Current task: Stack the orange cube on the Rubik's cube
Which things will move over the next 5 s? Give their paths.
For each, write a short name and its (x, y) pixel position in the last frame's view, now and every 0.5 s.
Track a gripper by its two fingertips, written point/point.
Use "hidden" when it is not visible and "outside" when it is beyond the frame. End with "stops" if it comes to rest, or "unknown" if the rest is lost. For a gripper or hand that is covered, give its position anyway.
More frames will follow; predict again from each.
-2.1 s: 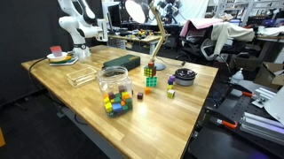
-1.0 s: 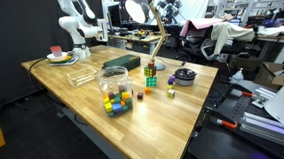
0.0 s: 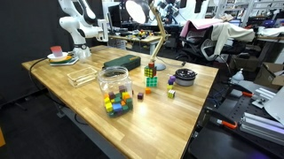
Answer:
gripper: (196, 12)/(184, 7) (197, 10)/(184, 6) (191, 17)/(177, 13) (170, 39)/(153, 38) (169, 38)/(152, 37) (161, 48)/(144, 49) (161, 57)/(144, 60) (161, 58)/(144, 61) (158, 67)/(141, 72) (156, 71)/(140, 76) (158, 72)/(141, 76)

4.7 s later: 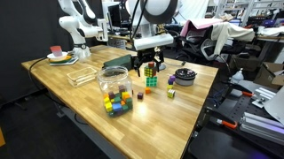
orange cube: (148, 91) (148, 91) (148, 91) (148, 91) (148, 91) (148, 91) (148, 91) (148, 91) (146, 91) (146, 91) (143, 84)
gripper: (156, 71)/(140, 76) (159, 73)/(143, 77) (159, 79)/(143, 82) (158, 78)/(143, 82) (155, 81)/(139, 82) (154, 86)/(138, 87) (154, 86)/(139, 87) (154, 88)/(140, 91) (148, 89)/(142, 90) (147, 89)/(143, 90) (143, 84)/(139, 85)

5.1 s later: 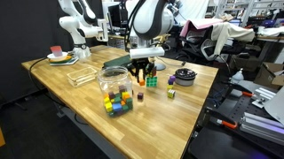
orange cube: (142, 83) (141, 64) (141, 64) (143, 59) (146, 55) (146, 55) (148, 57) (150, 58) stops
gripper: (143, 81)/(138, 82) (143, 63)/(138, 63) (144, 63)/(139, 64) (144, 58)/(139, 58) (150, 55)/(146, 54) (149, 55)/(145, 54) (151, 57)/(147, 56) (153, 58)/(148, 57) (154, 58)/(149, 58) (152, 60)/(148, 60) (152, 61)/(148, 60)

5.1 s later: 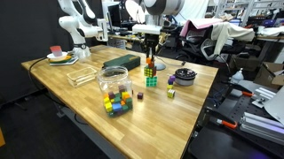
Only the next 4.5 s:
gripper: (152, 61)/(148, 60) (152, 61)/(148, 60) (152, 60)/(148, 60) (152, 60)/(148, 59) (152, 60)/(148, 59) (153, 60)/(148, 60) (154, 60)/(149, 60) (155, 61)/(148, 59) (158, 59)/(144, 56) (154, 57)/(139, 54)

